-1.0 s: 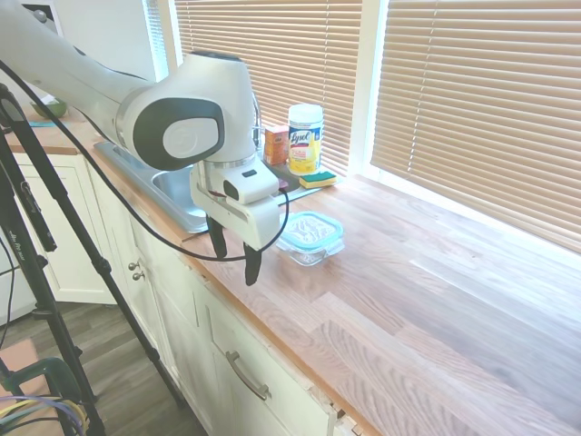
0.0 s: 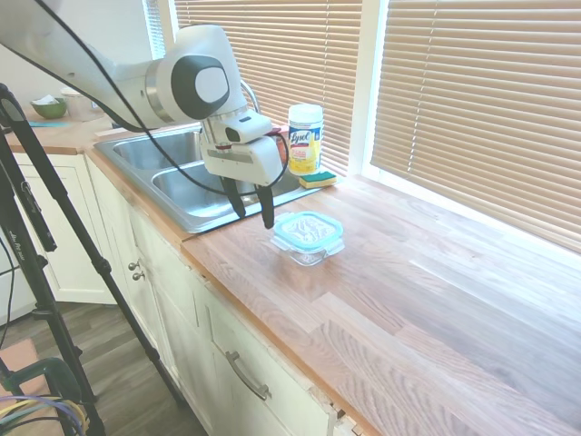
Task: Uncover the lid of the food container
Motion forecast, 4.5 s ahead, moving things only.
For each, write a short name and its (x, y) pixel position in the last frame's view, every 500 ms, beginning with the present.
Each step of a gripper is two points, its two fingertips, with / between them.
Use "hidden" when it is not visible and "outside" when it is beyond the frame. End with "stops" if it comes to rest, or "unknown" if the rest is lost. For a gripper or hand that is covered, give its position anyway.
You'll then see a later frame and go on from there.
clear lid with blue rim: (308, 231) (308, 231) (308, 231) (308, 231) (308, 231) (309, 228) (312, 222) (328, 218) (338, 267) (340, 278)
gripper: (270, 221)/(246, 213) (289, 204)/(270, 205) (297, 213)/(279, 224) (300, 212)/(283, 228) (301, 212)/(286, 227) (295, 209)/(287, 217) (296, 196)/(294, 197) (326, 181)/(326, 181) (352, 251)/(352, 251) (342, 275)/(342, 275)

